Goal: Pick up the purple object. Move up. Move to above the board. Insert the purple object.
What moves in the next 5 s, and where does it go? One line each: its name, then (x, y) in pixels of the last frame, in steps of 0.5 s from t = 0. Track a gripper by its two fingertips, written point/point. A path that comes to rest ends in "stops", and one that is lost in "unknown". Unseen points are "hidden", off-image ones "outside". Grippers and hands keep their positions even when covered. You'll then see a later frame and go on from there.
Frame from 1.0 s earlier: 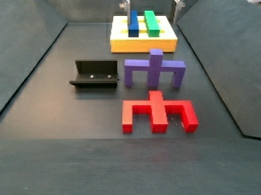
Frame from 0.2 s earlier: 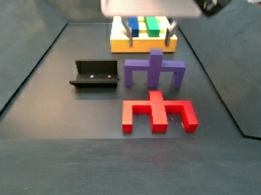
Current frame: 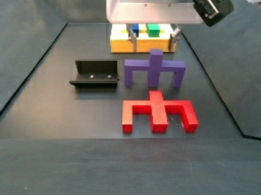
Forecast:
purple three-legged block: (155, 68) (155, 68) (155, 68) (157, 67) (157, 66) (157, 64) (158, 54) (162, 27) (166, 2) hidden hidden
gripper: (134, 49)/(167, 49) (141, 55)/(173, 56) (140, 57)/(172, 57) (149, 56)/(164, 57) (149, 55)/(163, 55) (149, 55)/(163, 55) (148, 50)/(163, 50) (153, 13)/(170, 13) outside outside outside

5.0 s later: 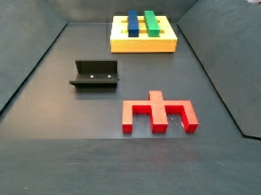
purple three-legged block: hidden hidden hidden hidden (143, 2) (142, 4) (141, 5) (141, 7) (142, 9) stops

